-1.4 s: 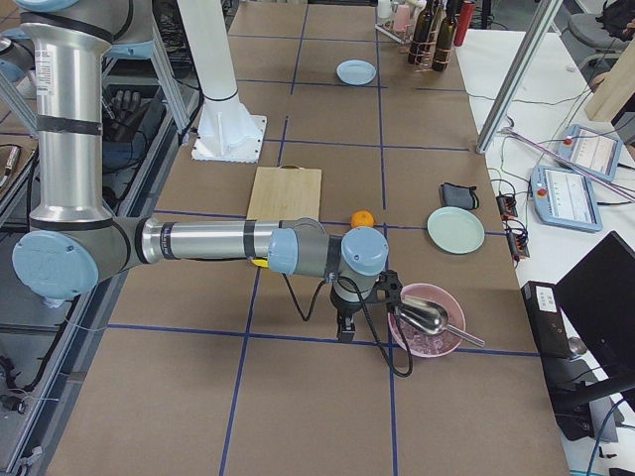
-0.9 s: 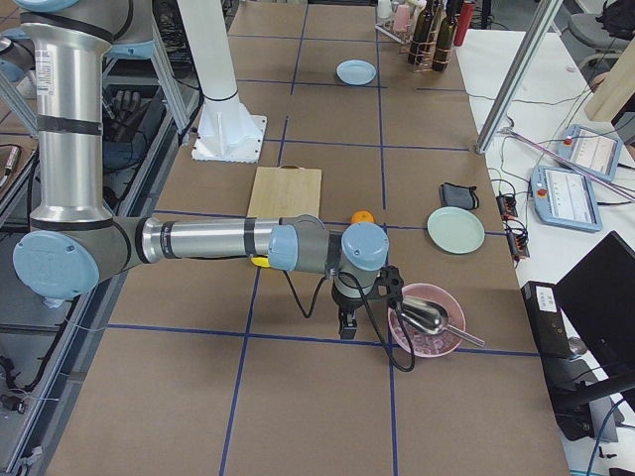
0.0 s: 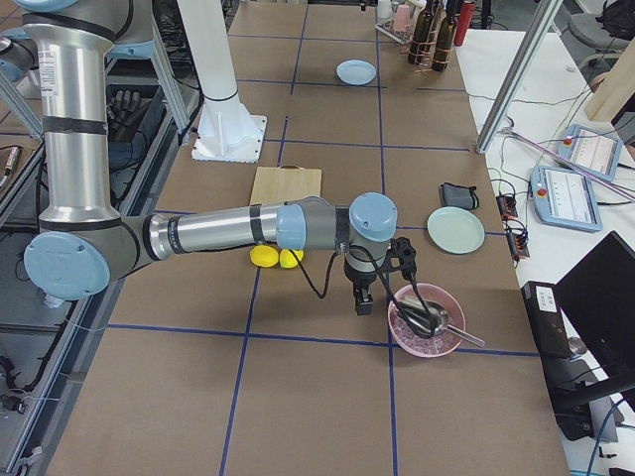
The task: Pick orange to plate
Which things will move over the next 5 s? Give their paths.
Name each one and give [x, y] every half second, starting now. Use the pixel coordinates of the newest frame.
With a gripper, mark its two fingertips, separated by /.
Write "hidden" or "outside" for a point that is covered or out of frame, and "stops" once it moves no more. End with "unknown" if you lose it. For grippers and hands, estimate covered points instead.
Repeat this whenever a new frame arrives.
light blue plate: [356, 72] [356, 72] [356, 72] [356, 72] [356, 72] [356, 72] [354, 73] [351, 73] [358, 74] [363, 82] [361, 117]
robot's left gripper: [371, 1]/[363, 8] [371, 9]/[365, 16] [364, 28]/[362, 34] [359, 43]/[358, 49] [354, 52]/[353, 58] [352, 58]/[351, 63] [351, 60]/[351, 63] [351, 62]/[351, 62] [348, 60]/[348, 60] [362, 68]/[362, 68] [354, 106]/[355, 106]
robot's right gripper: [354, 274]/[360, 308] [354, 269]/[359, 303] [354, 269]/[359, 303] [354, 266]/[358, 300] [357, 262]/[359, 296] [357, 261]/[359, 295] stops

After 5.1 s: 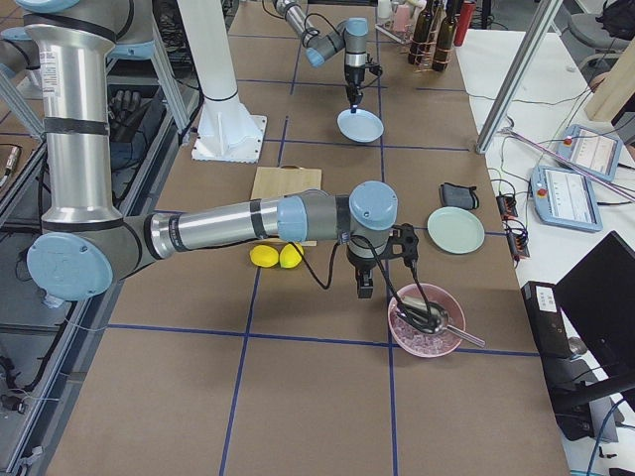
light blue plate: [360, 125] [359, 132] [358, 139] stops
orange fruit: hidden hidden [362, 222] [362, 222] [362, 222] [362, 222] [362, 222] [362, 222] [362, 222] [362, 222] [364, 208]
robot's left gripper: [353, 111]/[353, 111] [351, 122]/[351, 122] [348, 119]/[353, 123] [351, 109]/[358, 115] [359, 89]/[366, 95] [365, 76]/[371, 82] stops
robot's right gripper: [359, 256]/[362, 290] [360, 247]/[362, 280] [364, 211]/[364, 241] [364, 186]/[364, 211] [356, 194]/[356, 216] [351, 205]/[353, 225] [357, 209]/[358, 228] [360, 210]/[362, 229] [363, 212]/[366, 231] stops

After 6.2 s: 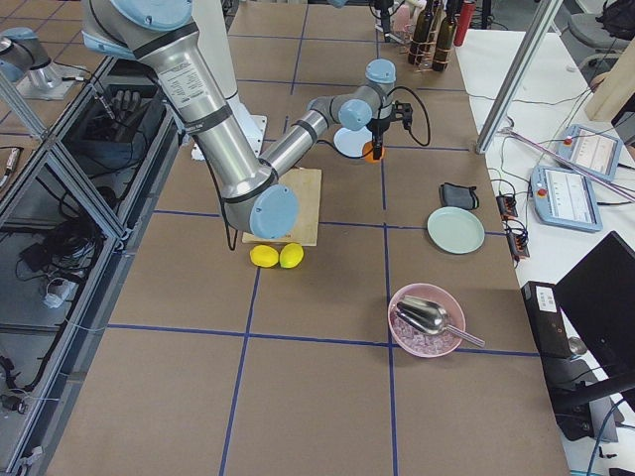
orange fruit: [373, 152] [368, 146] [364, 141] stops
robot's left gripper: [386, 32]/[387, 41] [389, 17]/[387, 27] [392, 3]/[388, 14] outside/[387, 11] outside/[382, 10] outside outside outside outside outside outside
robot's right gripper: [376, 144]/[377, 160] [367, 130]/[367, 143] [364, 131]/[364, 144] [363, 125]/[362, 141] [365, 121]/[365, 137] [371, 131]/[375, 145] [381, 166]/[391, 183] [380, 217]/[392, 242] [367, 265]/[378, 297] [365, 296]/[376, 330] [361, 305]/[367, 340]

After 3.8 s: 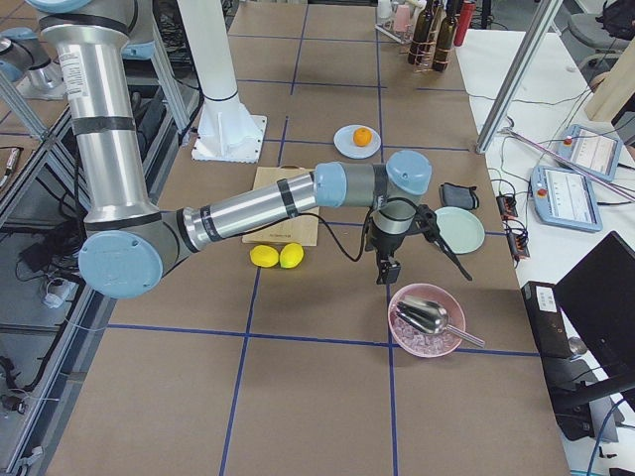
robot's right gripper: [369, 251]/[381, 281] [366, 285]/[377, 318] [362, 305]/[369, 339] stops

